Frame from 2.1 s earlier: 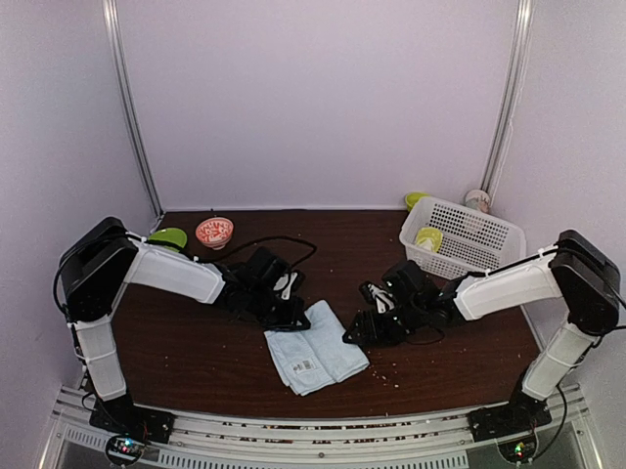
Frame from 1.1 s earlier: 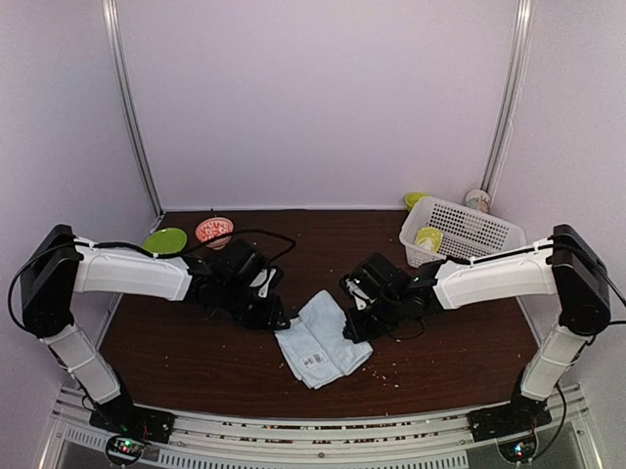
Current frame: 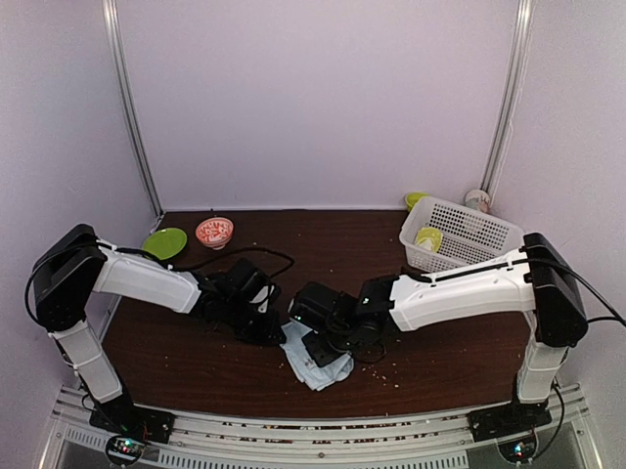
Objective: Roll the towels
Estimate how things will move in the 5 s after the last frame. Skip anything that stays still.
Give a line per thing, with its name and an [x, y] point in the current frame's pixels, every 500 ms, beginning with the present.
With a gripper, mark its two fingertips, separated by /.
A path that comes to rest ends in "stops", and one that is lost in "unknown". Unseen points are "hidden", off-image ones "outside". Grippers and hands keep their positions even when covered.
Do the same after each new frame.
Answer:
light blue towel: [317, 349] [308, 350] [305, 351] stops
robot's left gripper: [281, 341]/[285, 341] [274, 344]/[278, 344] [249, 337]/[255, 336] [277, 318]/[282, 318] [284, 333]/[286, 333] stops
robot's right gripper: [314, 349]/[323, 344] [291, 365]/[308, 355] [282, 373]/[301, 363] [280, 375]/[300, 364] [291, 366]/[309, 356] [315, 386]/[324, 379] [316, 361]/[335, 348] [313, 370]/[321, 365] [309, 340]/[335, 331] [294, 357]/[322, 350] [286, 366]/[315, 355]

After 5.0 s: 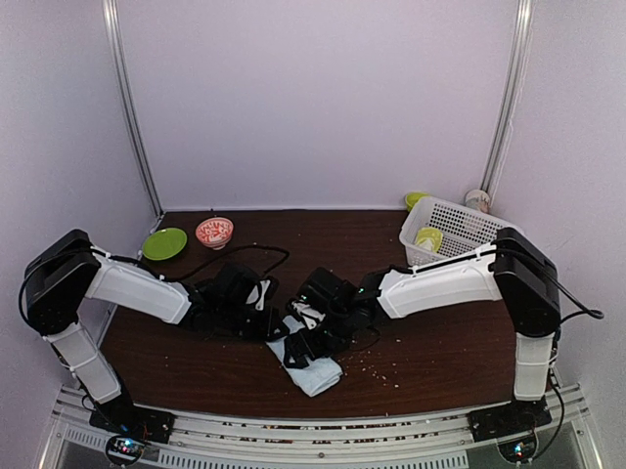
light blue towel: [304, 356] [299, 356] [294, 356] [294, 353] [345, 289] [429, 202] [451, 215] [455, 233] [453, 240] [453, 246] [453, 249]
robot's left gripper: [285, 333]/[287, 333] [285, 333]/[287, 333] [270, 335]/[279, 335] [235, 323]/[260, 323] [210, 303]/[237, 300] [221, 297]/[248, 296] [236, 299]/[262, 298] [239, 299]/[263, 298] [240, 300]/[263, 298] [242, 301]/[266, 299] [246, 303]/[269, 301]
robot's right gripper: [286, 365]/[315, 354] [287, 369]/[316, 355] [290, 368]/[304, 360] [290, 366]/[303, 360] [337, 315]/[350, 310] [432, 197]/[445, 199] [451, 218]/[461, 221] [449, 231]/[459, 235] [448, 237]/[457, 241] [447, 247]/[455, 251] [445, 254]/[457, 258]

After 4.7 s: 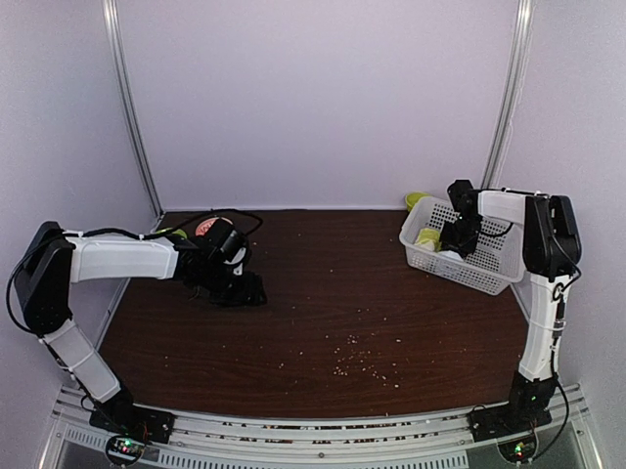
robot's left gripper: [243, 303]/[266, 301] [246, 304]/[269, 301] [247, 305]/[269, 302] [248, 300]/[270, 297] [248, 297]/[271, 294] [246, 300]/[268, 297] [243, 300]/[266, 297] [242, 301]/[264, 299] [242, 300]/[264, 298] [212, 258]/[236, 253] [153, 218]/[190, 212]
robot's right gripper: [447, 252]/[456, 255] [440, 253]/[461, 260] [442, 222]/[472, 235] [454, 245]/[460, 248] [448, 255]/[457, 258] [455, 213]/[468, 219] [452, 226]/[473, 234] [453, 238]/[470, 244] [454, 222]/[476, 232] [457, 179]/[488, 191] [481, 258]/[512, 277]

